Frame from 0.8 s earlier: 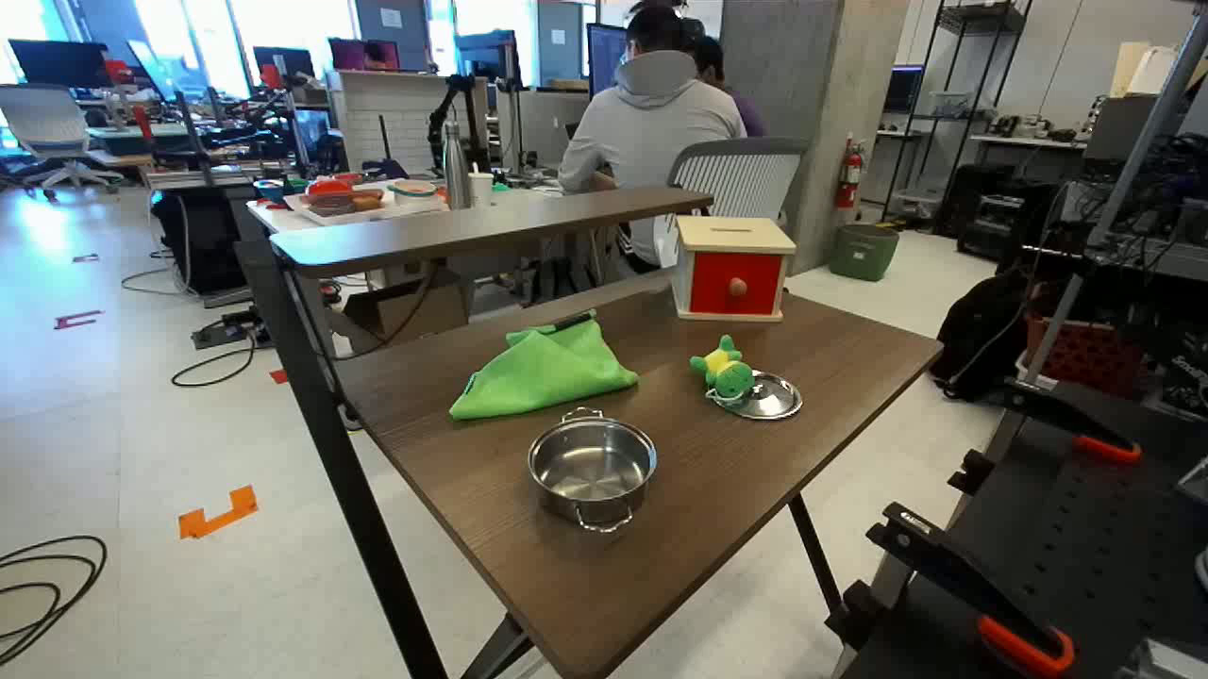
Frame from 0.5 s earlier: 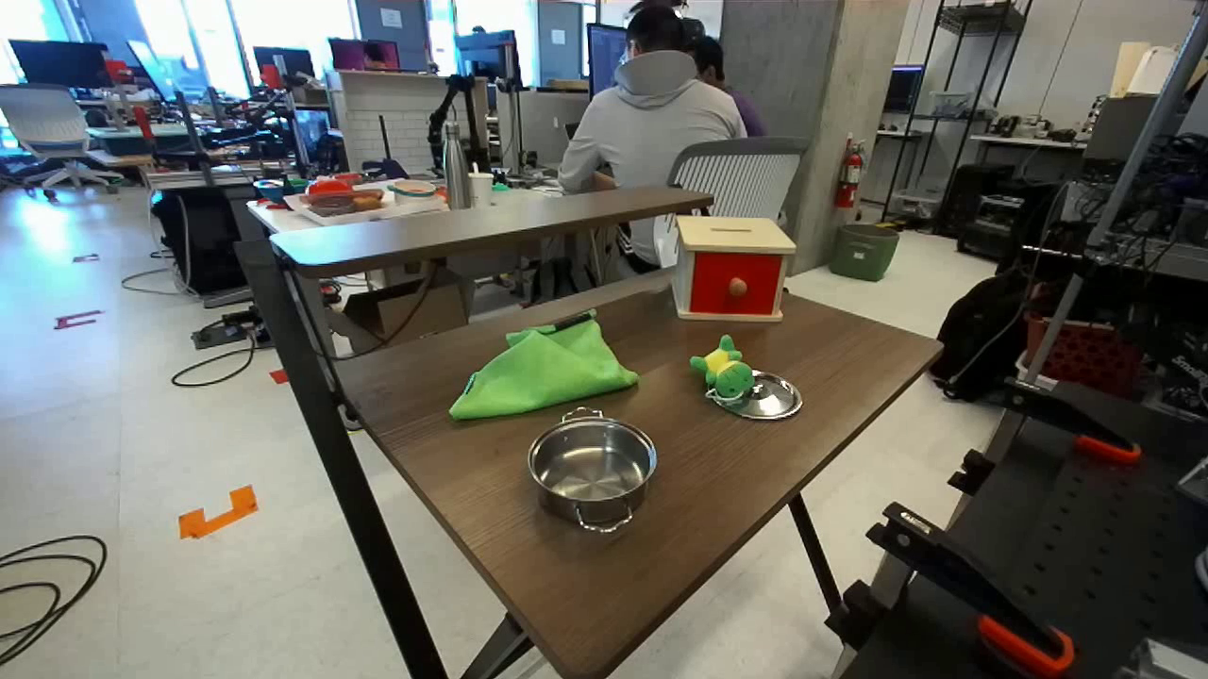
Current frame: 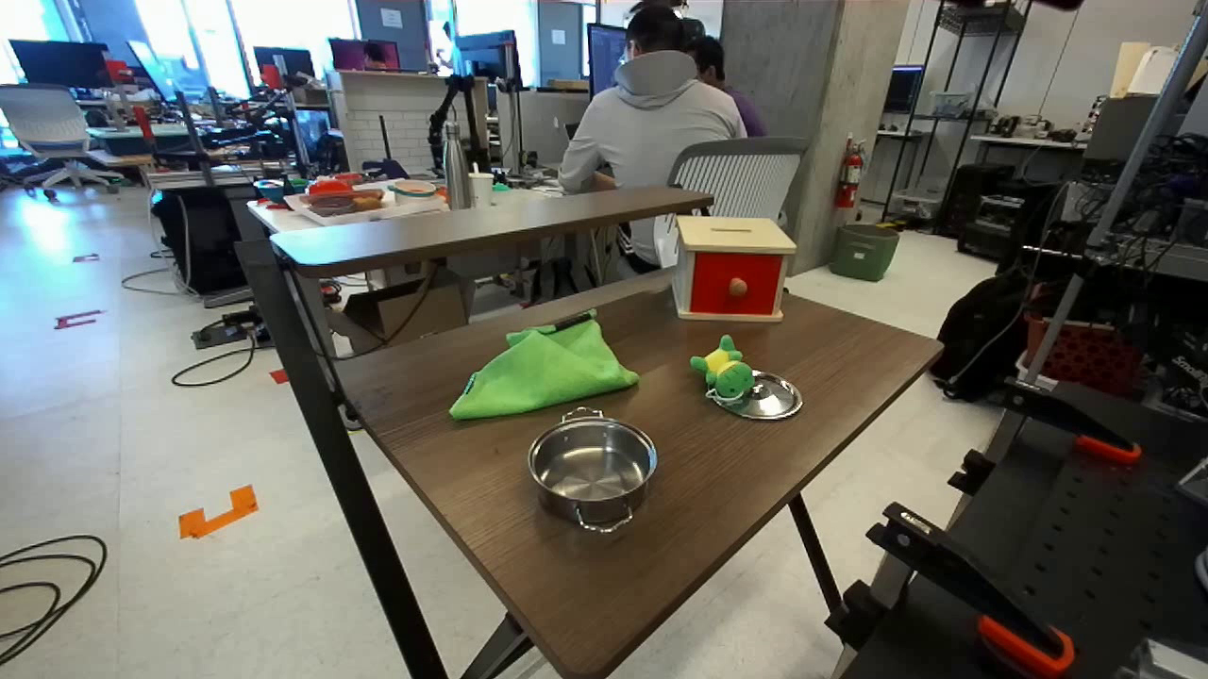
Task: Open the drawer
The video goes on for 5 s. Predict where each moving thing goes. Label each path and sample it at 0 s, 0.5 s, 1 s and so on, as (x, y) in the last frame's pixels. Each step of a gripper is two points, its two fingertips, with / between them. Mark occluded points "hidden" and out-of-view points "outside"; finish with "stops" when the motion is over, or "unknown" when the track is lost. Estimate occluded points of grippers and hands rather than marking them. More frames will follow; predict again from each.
gripper: outside (885, 51)/(778, 32) (788, 149)/(697, 137) (756, 232)/(676, 227) (759, 273)/(684, 270) (768, 275)/(697, 271) (776, 278)/(707, 272) (773, 288)/(707, 282) (744, 285)/(706, 280) (743, 280)/(712, 279) (778, 291)/(713, 297)

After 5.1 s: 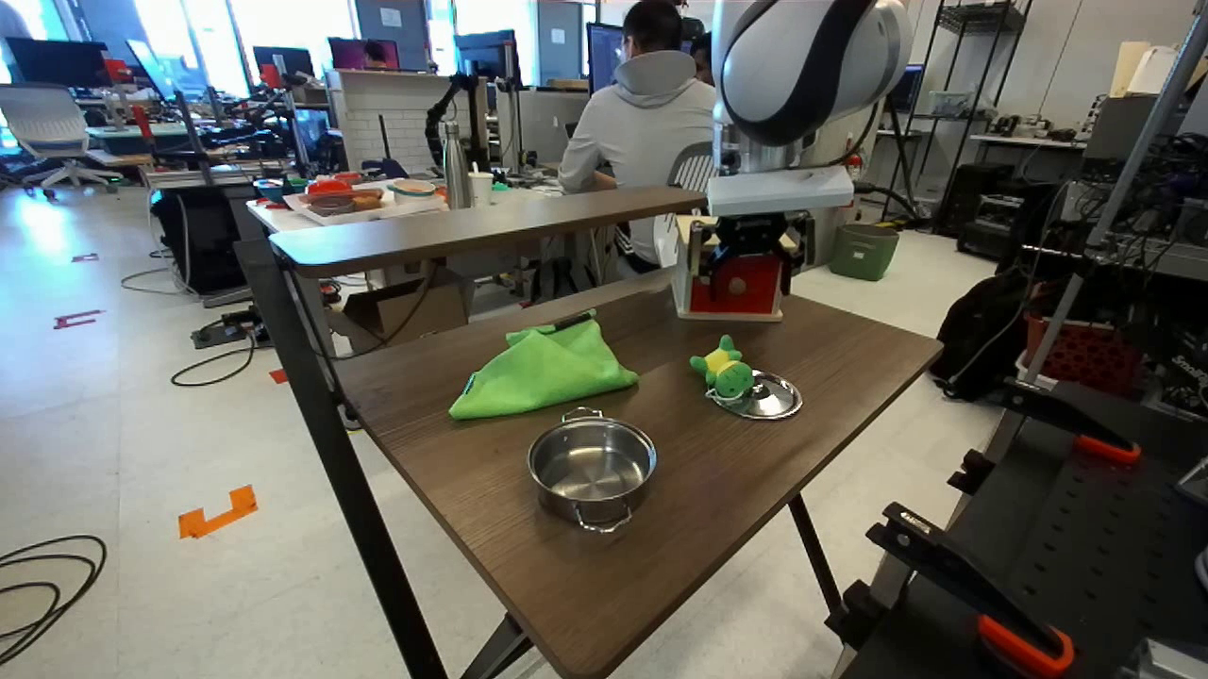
gripper: (782, 293)/(716, 300) (788, 287)/(722, 294) (751, 288)/(718, 289) (745, 291)/(726, 292) (749, 300)/(730, 302) (759, 305)/(740, 306) (759, 304)/(740, 305) (758, 308)/(739, 308) (754, 313)/(735, 313) (755, 320)/(733, 322) (745, 392)/(684, 408)

